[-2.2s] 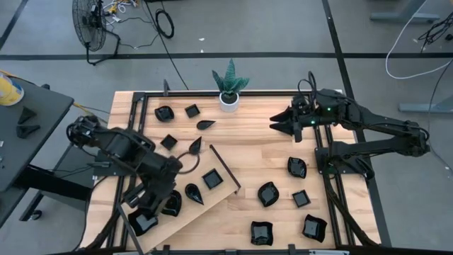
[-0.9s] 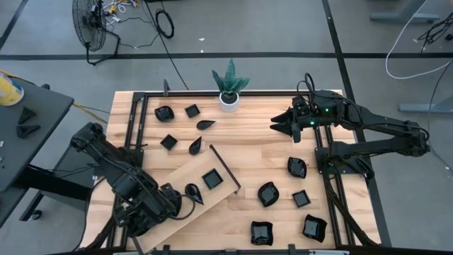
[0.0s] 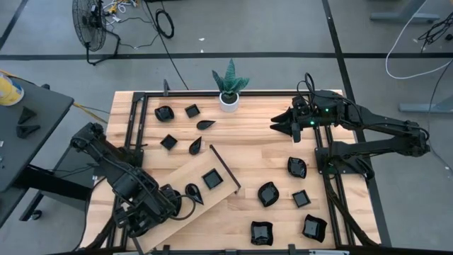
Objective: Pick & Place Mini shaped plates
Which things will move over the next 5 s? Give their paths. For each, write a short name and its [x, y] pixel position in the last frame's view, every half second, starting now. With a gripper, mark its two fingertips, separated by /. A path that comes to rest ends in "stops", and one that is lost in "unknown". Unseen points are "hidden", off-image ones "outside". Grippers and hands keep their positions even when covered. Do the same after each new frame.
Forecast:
robot's left gripper: [150, 215]/[146, 217] [161, 196]/[157, 198] [179, 150]/[178, 154] [185, 119]/[186, 122] [178, 122]/[179, 126] [172, 121]/[176, 131] [174, 119]/[178, 127] [170, 120]/[174, 128] [170, 118]/[174, 125] [173, 118]/[179, 124] [172, 119]/[178, 125]

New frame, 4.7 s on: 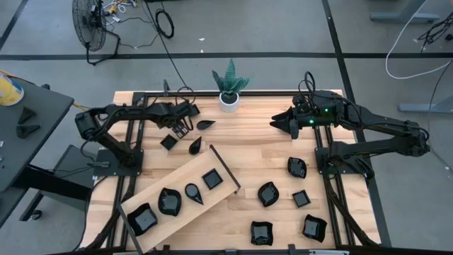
robot's left gripper: [173, 118]/[178, 124] [173, 121]/[179, 126] [174, 115]/[180, 120] [178, 118]/[185, 122] [196, 107]/[202, 113] [202, 116]/[207, 123] [204, 122]/[208, 128] [207, 127]/[209, 129] [208, 129]/[209, 129] [209, 124]/[209, 125] [208, 122]/[211, 127]

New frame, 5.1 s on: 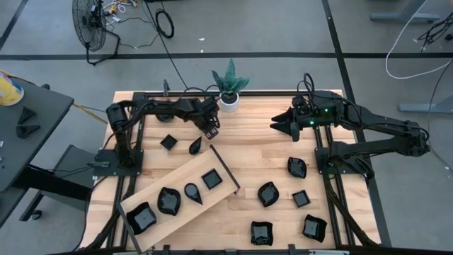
black teardrop plate: [205, 125] [205, 125] [206, 124] [203, 123] [198, 131] [195, 148] [193, 167] [191, 187] [191, 191] stops
robot's left gripper: [208, 123]/[212, 128] [208, 125]/[212, 130] [211, 128]/[211, 128] [206, 124]/[206, 124] [202, 127]/[202, 127] [199, 157]/[199, 157] [191, 186]/[190, 186] [193, 195]/[193, 195] [191, 199]/[190, 200] [190, 197]/[190, 197] [190, 195]/[190, 196]

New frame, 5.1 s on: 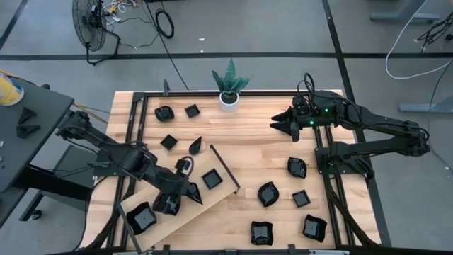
robot's left gripper: [191, 195]/[190, 195] [192, 195]/[191, 197] [192, 191]/[191, 195] [200, 152]/[200, 159] [186, 129]/[190, 139] [175, 117]/[181, 125] [169, 113]/[175, 119] [161, 123]/[170, 130] [162, 131]/[170, 137] stops

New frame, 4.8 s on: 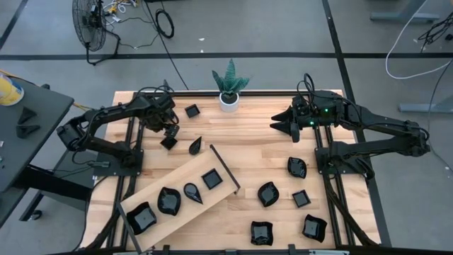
robot's left gripper: [161, 131]/[171, 134] [161, 133]/[171, 136] [162, 134]/[171, 136] [164, 138]/[173, 138] [164, 135]/[172, 137] [161, 138]/[169, 142] [163, 139]/[170, 142] [165, 140]/[168, 141] [166, 141]/[167, 142] [168, 143]/[168, 143] [170, 138]/[170, 138]

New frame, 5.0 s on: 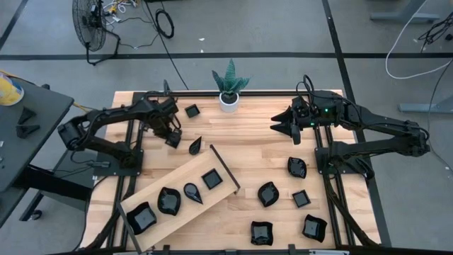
small black square plate: [173, 140] [181, 125] [191, 140] [201, 158] [211, 176] [212, 178] stops
robot's left gripper: [170, 138]/[170, 138] [177, 123]/[177, 123] [191, 118]/[191, 118] [201, 152]/[201, 152] [209, 174]/[209, 174] [209, 172]/[209, 172] [210, 174]/[210, 174] [210, 173]/[210, 175] [208, 173]/[210, 177] [207, 164]/[209, 169] [200, 135]/[202, 139]
robot's right gripper: [270, 127]/[271, 119] [270, 127]/[271, 119] [270, 127]/[271, 119] [270, 127]/[271, 119] [270, 127]/[271, 119] [270, 127]/[271, 120] [270, 127]/[271, 120] [270, 127]/[271, 120] [270, 127]/[271, 120] [271, 128]/[272, 121] [276, 143]/[277, 136]

